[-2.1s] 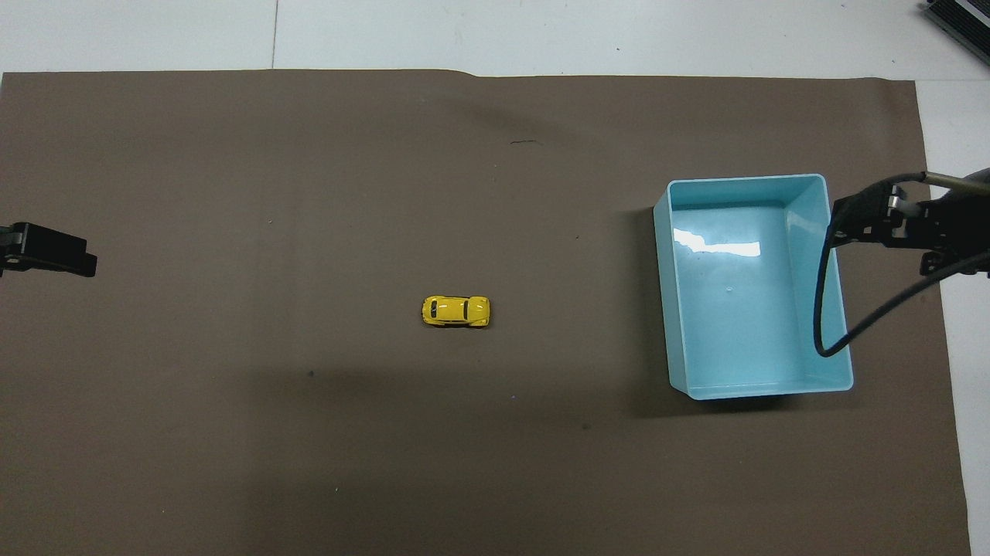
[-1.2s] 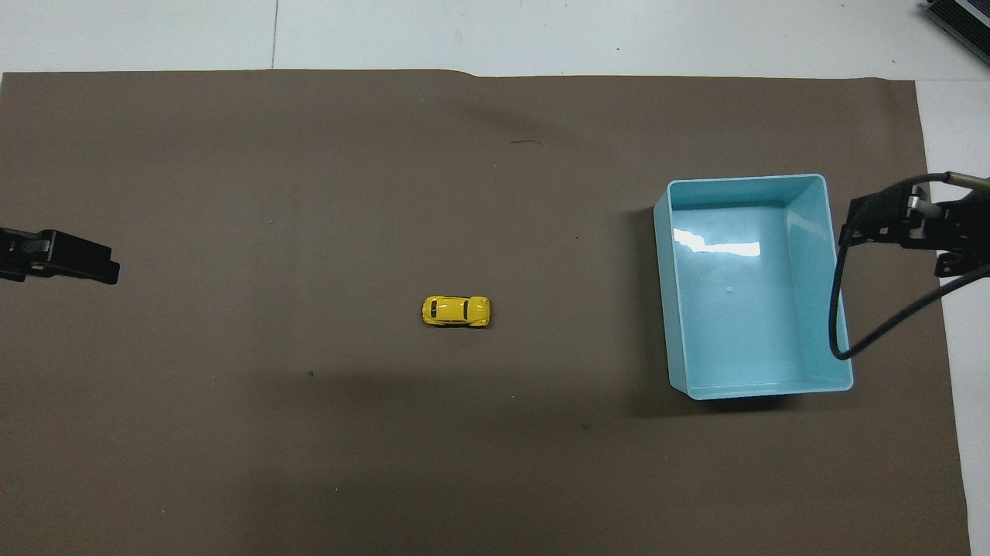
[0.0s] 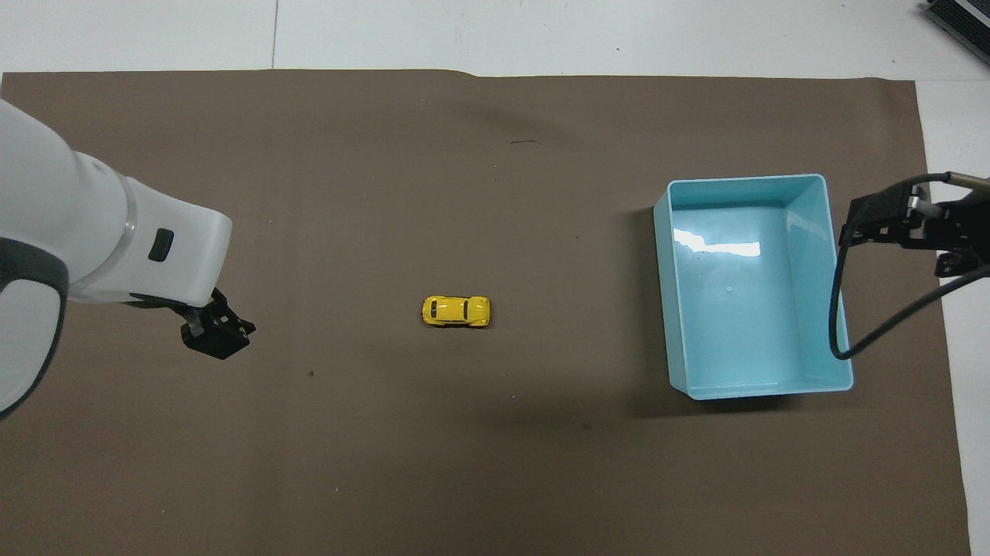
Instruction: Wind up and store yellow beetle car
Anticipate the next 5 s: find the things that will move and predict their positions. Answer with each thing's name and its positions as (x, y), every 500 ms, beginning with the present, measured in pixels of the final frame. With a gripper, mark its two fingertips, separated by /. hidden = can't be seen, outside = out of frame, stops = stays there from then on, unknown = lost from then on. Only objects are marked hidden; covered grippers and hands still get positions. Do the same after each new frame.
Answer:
yellow beetle toy car: (456, 312) (456, 312) (456, 312) (456, 312) (456, 312) hidden hidden (438, 312) (403, 312) (365, 312) (359, 311)
robot's left gripper: (243, 325)/(204, 256) (264, 319)/(256, 244) (343, 310)/(340, 246) (421, 316)/(416, 257) (446, 327)/(439, 272) (462, 335)/(454, 291) (457, 324)/(453, 299) (440, 325)/(437, 300) (401, 324)/(400, 299) (360, 320)/(360, 295) (341, 320)/(341, 290)

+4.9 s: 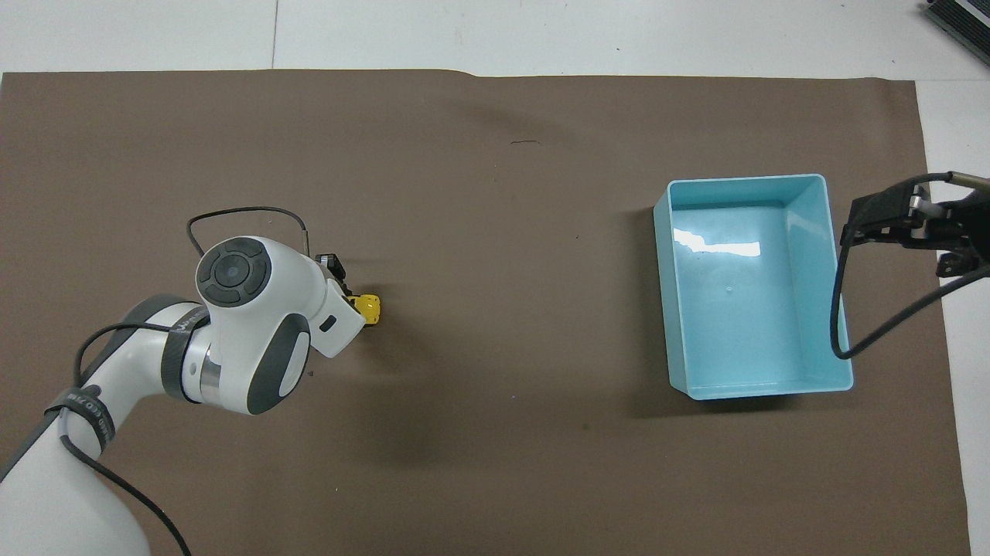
yellow beetle toy car: (348, 310) (391, 312) (586, 315) (621, 317) (630, 317) stops
robot's left gripper: (345, 318)/(344, 292) (322, 323)/(318, 268) (290, 293)/(266, 238) (262, 252)/(206, 214) (197, 217)/(124, 207) (118, 211)/(41, 212) (111, 236)/(29, 234) (99, 239)/(16, 238) (74, 239)/outside stops
robot's right gripper: (941, 264)/(850, 236) (941, 264)/(850, 236) (941, 264)/(850, 236) (941, 264)/(850, 236) (949, 265)/(858, 236) (928, 255)/(840, 250) (911, 252)/(834, 288) (860, 259)/(819, 331) (774, 265)/(757, 343) (716, 273)/(712, 346) (676, 274)/(677, 339)

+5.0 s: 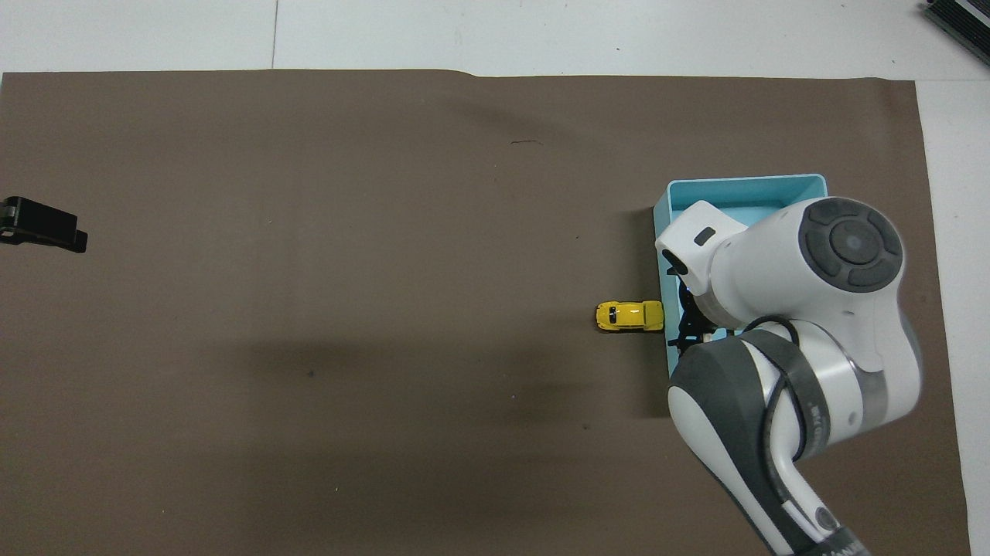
yellow beetle toy car: (630, 317) (630, 317) (630, 317) (630, 316) (627, 311) (618, 299) (652, 287) (716, 278) (746, 290) (750, 301) (740, 303)
robot's right gripper: (676, 274)/(677, 338) (654, 277)/(656, 338) (635, 282)/(637, 338) (630, 290)/(634, 335) (625, 295)/(627, 320) (615, 282)/(618, 308) (653, 269)/(655, 298) (716, 260)/(721, 289) (754, 276)/(759, 304) (747, 286)/(750, 313) (737, 287)/(740, 312)

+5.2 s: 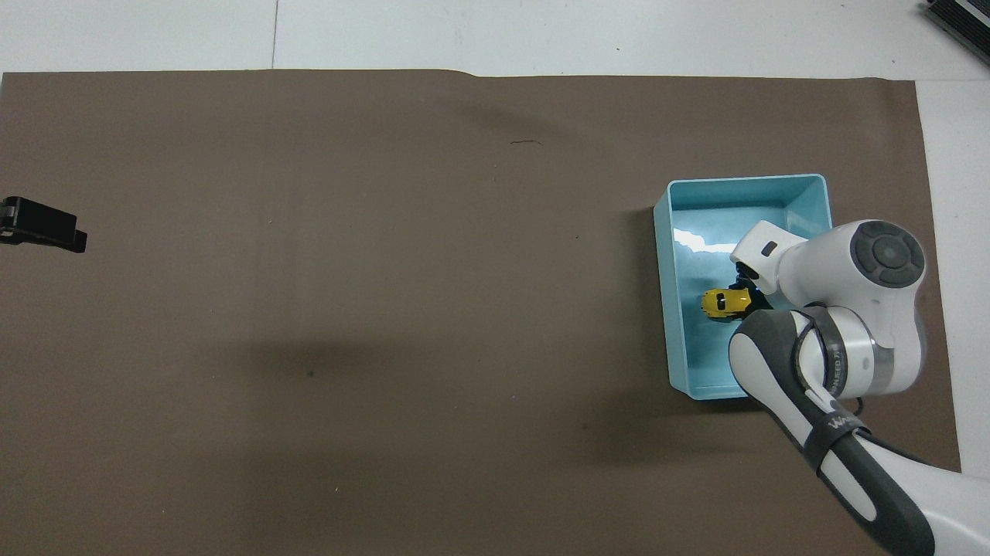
robot's right gripper: (735, 288)/(739, 313) (736, 272)/(744, 325) (746, 253)/(743, 311) (788, 228)/(758, 285) (838, 226)/(775, 261) (877, 247)/(798, 258) (914, 256)/(830, 256) (931, 270)/(845, 266) (938, 270)/(851, 268) (949, 268)/(860, 269) (959, 268)/(870, 268)

